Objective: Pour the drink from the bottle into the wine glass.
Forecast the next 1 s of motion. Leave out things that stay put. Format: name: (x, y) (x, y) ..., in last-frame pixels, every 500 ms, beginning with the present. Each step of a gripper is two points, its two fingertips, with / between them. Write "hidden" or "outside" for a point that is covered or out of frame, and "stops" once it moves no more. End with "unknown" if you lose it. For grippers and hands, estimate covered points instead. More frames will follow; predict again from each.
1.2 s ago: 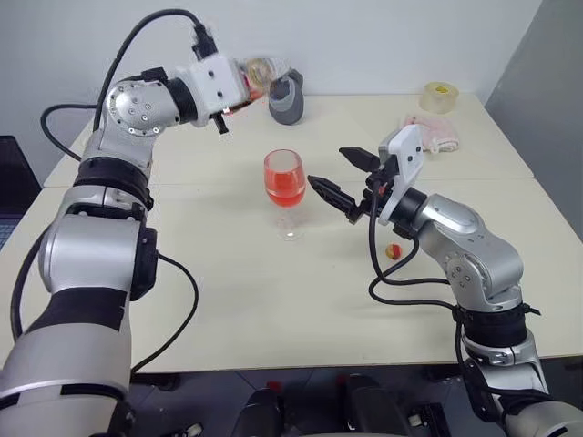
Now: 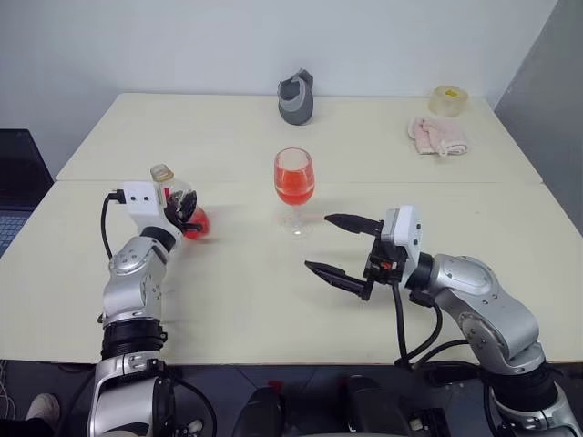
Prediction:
left gripper: (166, 196)/(193, 191) (169, 207)/(201, 205) (172, 220)/(211, 223)
right gripper: (305, 262)/(324, 218) (312, 265)/(333, 223) (322, 271)/(343, 232)

